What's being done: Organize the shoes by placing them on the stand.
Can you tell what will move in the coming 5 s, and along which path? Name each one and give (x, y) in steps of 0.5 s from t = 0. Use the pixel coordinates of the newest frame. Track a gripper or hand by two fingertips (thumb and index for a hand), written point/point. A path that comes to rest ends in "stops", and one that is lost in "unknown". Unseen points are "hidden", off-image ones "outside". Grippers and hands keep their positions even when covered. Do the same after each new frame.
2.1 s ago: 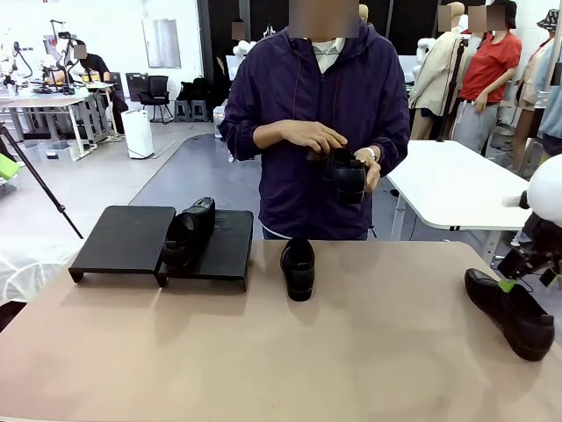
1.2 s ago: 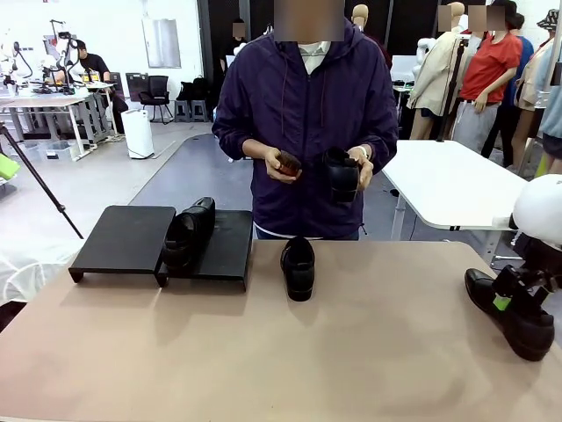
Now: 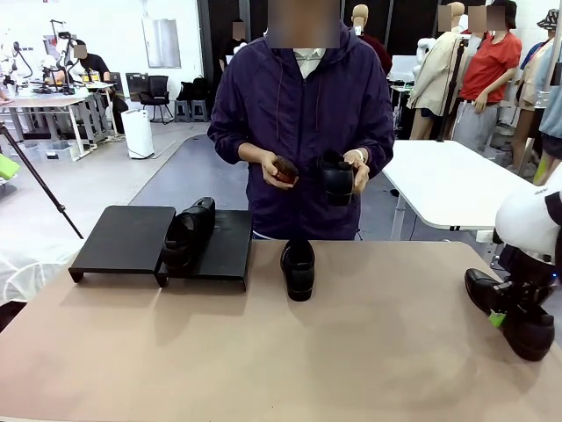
black leather shoe with buckle strap: (511, 315) (508, 315) (518, 302) (528, 288) (531, 285) (512, 282) (508, 282) (512, 284) (516, 285) (440, 299) (332, 331)
black leather shoe: (335, 177) (335, 171) (340, 174) (344, 177) (350, 218) (345, 255) (343, 270) stops
brown shoe brush: (284, 171) (285, 169) (291, 170) (296, 172) (295, 173) (296, 173) (297, 178) (298, 185) (299, 193) (294, 195) (286, 194)
hand on the left: (276, 173)/(292, 186) (277, 171)/(293, 185) (281, 173)/(298, 186) (286, 174)/(302, 188) (284, 175)/(300, 190) (285, 176)/(300, 191) (287, 181)/(301, 195) (290, 188)/(303, 203) (292, 196)/(305, 211) (288, 198)/(301, 212) (279, 197)/(288, 211)
hand on the right: (343, 158)/(355, 193) (343, 153)/(355, 186) (349, 157)/(360, 190) (354, 160)/(365, 193) (362, 204)/(371, 230) (357, 245)/(366, 267) (358, 258)/(366, 277) (361, 252)/(368, 268) (365, 247)/(370, 259) (352, 242)/(358, 255) outside
robot's right gripper: (513, 321)/(494, 323) (504, 322)/(503, 322) (516, 303)/(514, 304) (539, 276)/(537, 275) (528, 282)/(525, 281) (484, 283)/(482, 282) (550, 281)/(547, 280) (548, 284)/(545, 284) (529, 285)/(527, 284) (417, 292)/(414, 291) (306, 329)/(303, 328)

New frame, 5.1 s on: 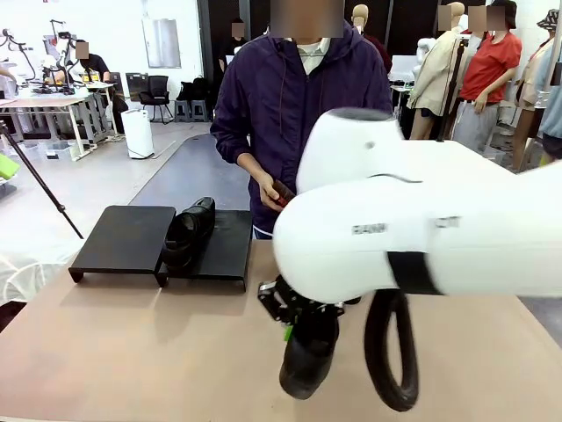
black leather shoe with buckle strap: (311, 338) (304, 350) (289, 352) (281, 352) stops
hand on the left: (278, 197)/(285, 211) (269, 220)/(265, 231) (254, 231)/(249, 244) outside outside (278, 240)/(271, 251) stops
hand on the right: outside outside (369, 235)/(374, 248) (380, 237)/(386, 251) outside outside outside (374, 243)/(379, 254) stops
robot's right gripper: (292, 337)/(290, 336) (284, 357)/(282, 357) (271, 364)/(269, 364) (267, 357)/(264, 358) (275, 347)/(250, 349) (287, 321)/(239, 317) (423, 292)/(371, 275) outside/(559, 234) outside stops

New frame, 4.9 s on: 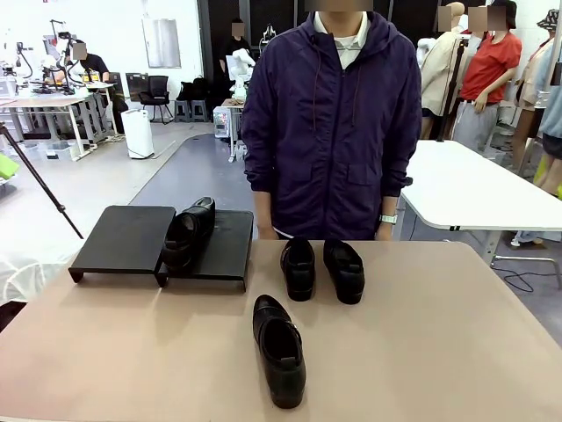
black leather shoe with buckle strap: (280, 352) (280, 352) (280, 352) (280, 352) (280, 352) (280, 352) (280, 352) (279, 352) (279, 347) (281, 335) (267, 313)
hand on the left: (277, 240)/(270, 252) (279, 240)/(272, 252) (281, 239)/(275, 252) (282, 240)/(276, 252) (285, 240)/(279, 253) (288, 240)/(282, 253) (288, 240)/(282, 252) (287, 239)/(280, 251) (285, 239)/(278, 251) outside (281, 239)/(274, 250)
hand on the right: (374, 244)/(379, 256) (378, 247)/(383, 258) (383, 249)/(387, 260) (385, 250)/(389, 261) (387, 250)/(392, 261) (388, 248)/(393, 260) (386, 247)/(390, 258) (383, 246)/(387, 258) (381, 246)/(385, 258) stops
robot's left gripper: (11, 173)/outside (138, 271)/(90, 273) (225, 350)/(173, 348) (225, 346)/(171, 349) (258, 333)/(210, 348) (266, 335)/(222, 350) (273, 347)/(231, 363) (265, 355)/(244, 362) (264, 358)/(262, 359) (265, 344)/(263, 345) (254, 312)/(251, 311)

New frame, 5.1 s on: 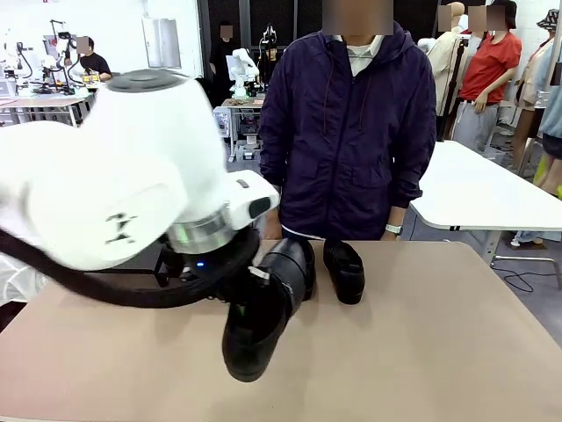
black leather shoe with buckle strap: (263, 308) (260, 313) (242, 268) (227, 214) (230, 215) (228, 214) (228, 222) (228, 230) (226, 236) stops
hand on the right: (379, 249)/(383, 260) (371, 244)/(375, 257) (368, 240)/(374, 252) (370, 239)/(376, 250) (369, 241)/(375, 253) stops
robot's left gripper: (245, 309)/(242, 309) (236, 314)/(233, 314) (219, 264)/(217, 263) (215, 216)/(213, 216) (216, 220)/(214, 220) (215, 220)/(213, 220) (214, 233)/(212, 233) (213, 235)/(211, 235) (222, 231)/(203, 231) (237, 216)/(202, 216) (229, 216)/(192, 215)

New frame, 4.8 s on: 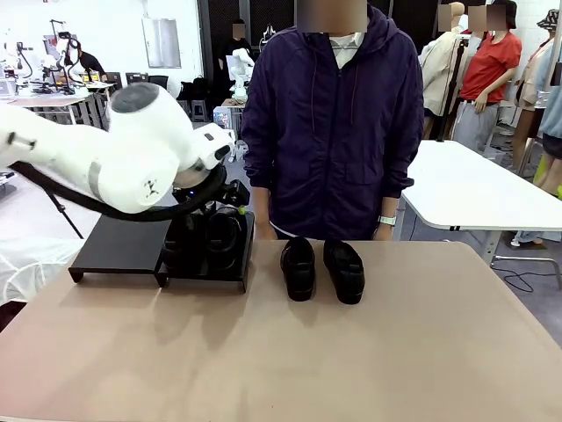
robot's left gripper: (241, 211)/(206, 210) (139, 210)/(105, 214) outside outside outside stops
robot's right gripper: outside outside outside outside outside outside (553, 255)/(505, 224) (410, 270)/(363, 257) (403, 272)/(357, 262) (371, 256)/(330, 252) (336, 256)/(300, 251)

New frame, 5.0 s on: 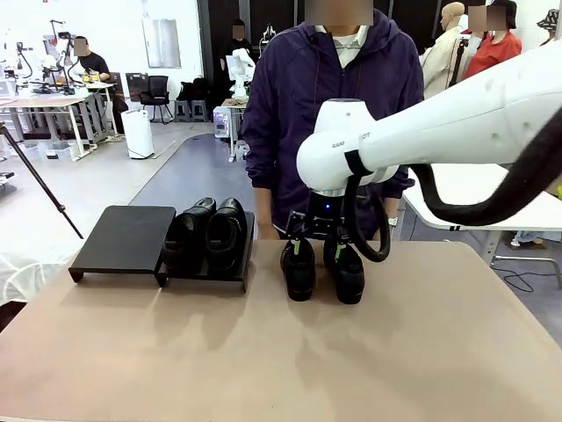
black leather shoe: (298, 268) (298, 268) (298, 268) (298, 268) (297, 268) (296, 268) (296, 260) (282, 275) (264, 317) (249, 337) (236, 354)
robot's right gripper: (336, 256)/(300, 251) (333, 258)/(298, 252) (334, 261)/(300, 255) (331, 265)/(301, 259) (321, 268)/(307, 266) (314, 268)/(312, 268) (313, 258)/(312, 258) (304, 259)/(302, 259) (279, 333)/(277, 333) (258, 365)/(257, 365) (254, 349)/(252, 349)

